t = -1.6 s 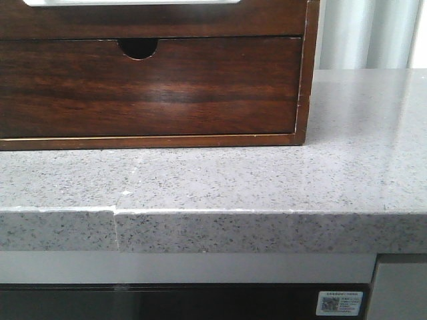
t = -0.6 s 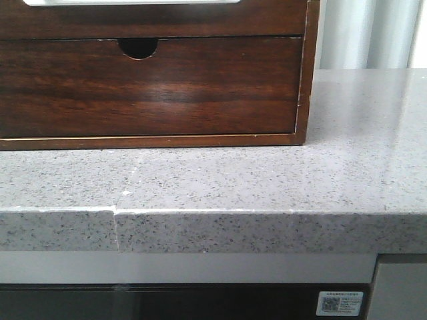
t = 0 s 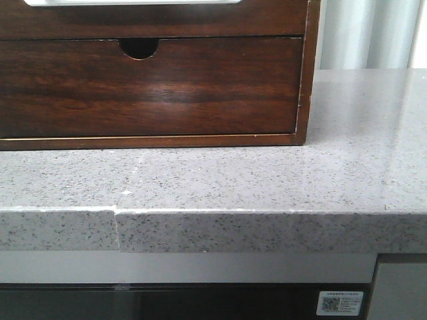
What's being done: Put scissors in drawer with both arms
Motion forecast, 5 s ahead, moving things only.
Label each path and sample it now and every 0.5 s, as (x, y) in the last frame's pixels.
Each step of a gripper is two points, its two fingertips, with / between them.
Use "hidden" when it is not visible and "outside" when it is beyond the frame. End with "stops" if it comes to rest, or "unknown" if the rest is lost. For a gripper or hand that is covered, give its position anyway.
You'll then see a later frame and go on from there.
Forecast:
wooden drawer with white handle: (151, 18) (151, 18) (151, 18) (151, 18) (151, 18) (151, 18) (151, 18) (151, 18) (152, 18) (155, 18) (173, 24)
left gripper: outside outside outside outside outside outside (55, 33)/(48, 27) (70, 26)/(62, 19) (80, 16)/(73, 9) (80, 6)/(75, 1) outside

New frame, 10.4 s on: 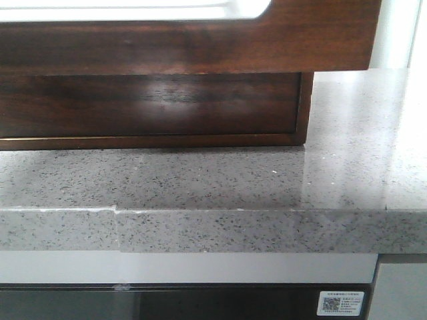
wooden drawer with white handle: (184, 36) (184, 36) (184, 36) (184, 36) (186, 37) (194, 50) (203, 67) stops

